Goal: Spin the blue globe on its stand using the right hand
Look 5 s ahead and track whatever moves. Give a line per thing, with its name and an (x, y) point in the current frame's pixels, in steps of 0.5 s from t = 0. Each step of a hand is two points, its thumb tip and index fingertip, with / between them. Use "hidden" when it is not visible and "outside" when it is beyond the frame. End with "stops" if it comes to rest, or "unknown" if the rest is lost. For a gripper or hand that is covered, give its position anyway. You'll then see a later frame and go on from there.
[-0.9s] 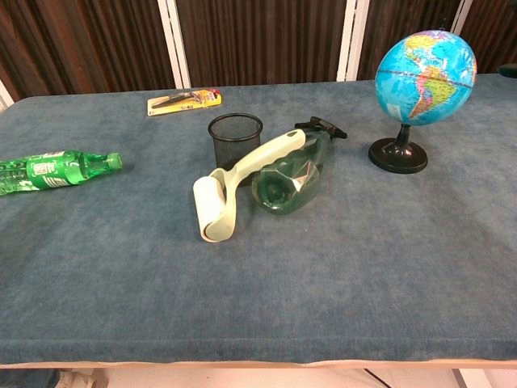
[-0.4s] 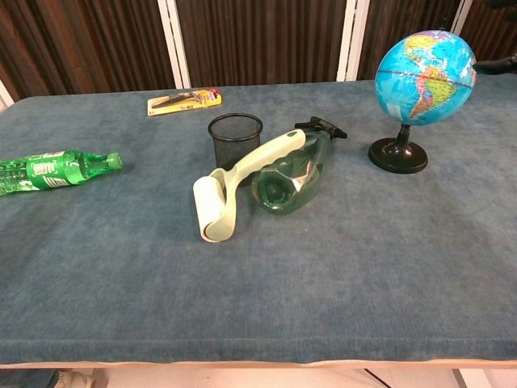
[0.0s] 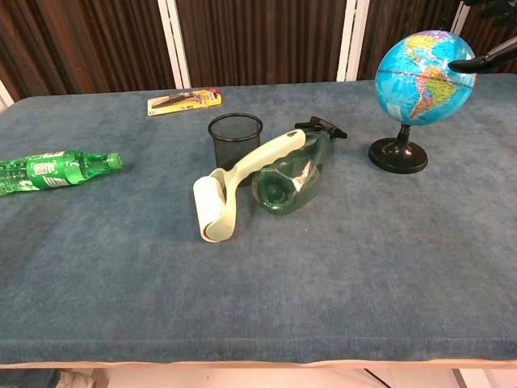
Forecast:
right robot hand: (450, 65)/(465, 1) (457, 72)/(468, 6) (482, 74)/(494, 9) (494, 75)/(503, 7) (453, 75)/(460, 5) (439, 75)/(447, 8) (459, 74)/(479, 12) (470, 81)/(488, 24) outside outside outside

